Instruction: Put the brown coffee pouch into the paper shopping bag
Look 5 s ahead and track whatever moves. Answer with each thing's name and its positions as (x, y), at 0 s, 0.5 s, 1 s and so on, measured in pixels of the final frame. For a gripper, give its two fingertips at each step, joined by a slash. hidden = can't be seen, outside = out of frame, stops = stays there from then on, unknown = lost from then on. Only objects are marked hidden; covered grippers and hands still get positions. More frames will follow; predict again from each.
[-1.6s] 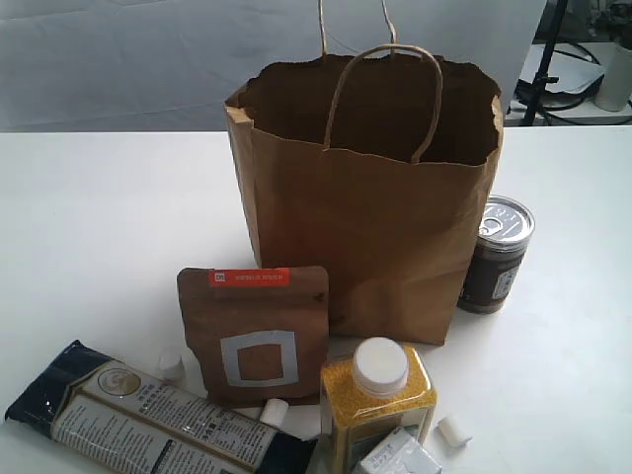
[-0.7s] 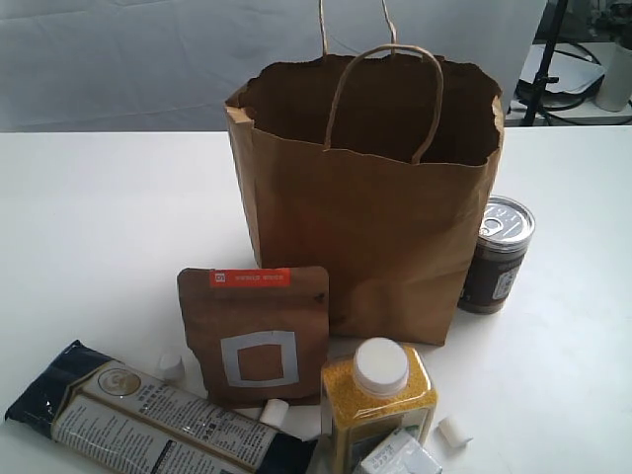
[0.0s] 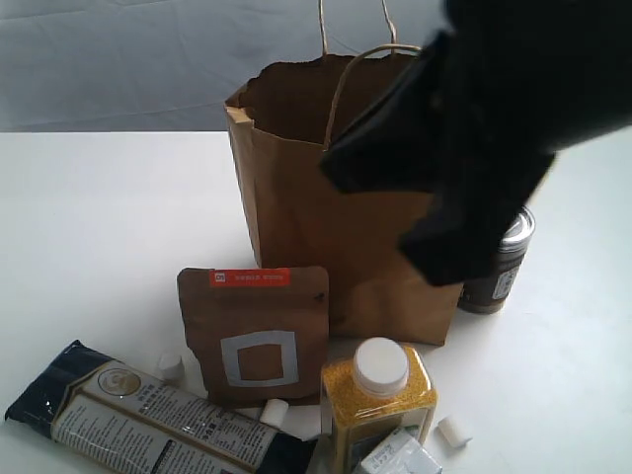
brown coffee pouch: (255, 337) (255, 337) (255, 337) (255, 337) (255, 337) (256, 339) (261, 327) (251, 251) (236, 140) (237, 169) (230, 236)
brown paper shopping bag: (363, 196) (357, 198) (350, 200) (344, 201) (338, 204) (326, 205) (328, 203) (356, 193) (412, 179) (438, 209) (427, 233)
robot's right gripper: (339, 171)/(343, 164) (219, 277)/(251, 218) (171, 288)/(204, 229) (199, 287)/(224, 229) (197, 311)/(215, 246) (213, 319)/(228, 264) (231, 291)/(231, 290) (225, 207)/(225, 205) outside (200, 104)/(201, 103) (193, 181)/(194, 180)

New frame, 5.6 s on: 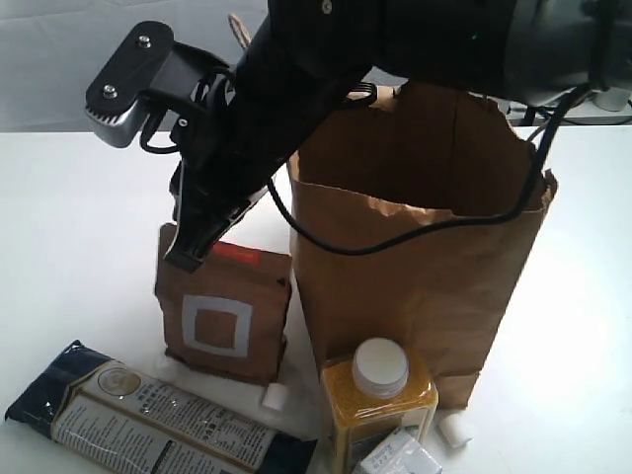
brown coffee pouch: (223, 306) (211, 299) (211, 299) (211, 299) (211, 299) (211, 299) (213, 298) (181, 248) (137, 107) (148, 5) hidden
robot's right gripper: (184, 221)/(193, 204) (157, 213)/(192, 153) outside outside (23, 255)/(72, 193) (125, 242)/(169, 191) (178, 274)/(215, 225) (202, 282)/(214, 266) (54, 49)/(76, 33) outside outside

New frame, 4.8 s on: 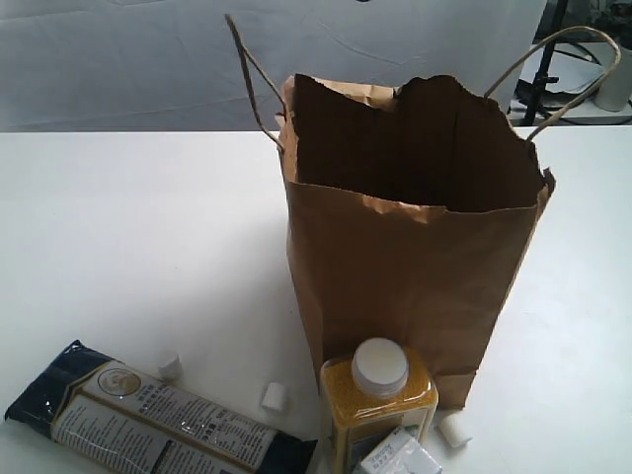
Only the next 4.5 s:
brown coffee pouch: hidden (395, 64) (399, 134) (400, 255) stops
robot's right gripper: outside outside (383, 116)/(398, 104) (389, 22)/outside (564, 58)/(564, 58) outside outside outside stops

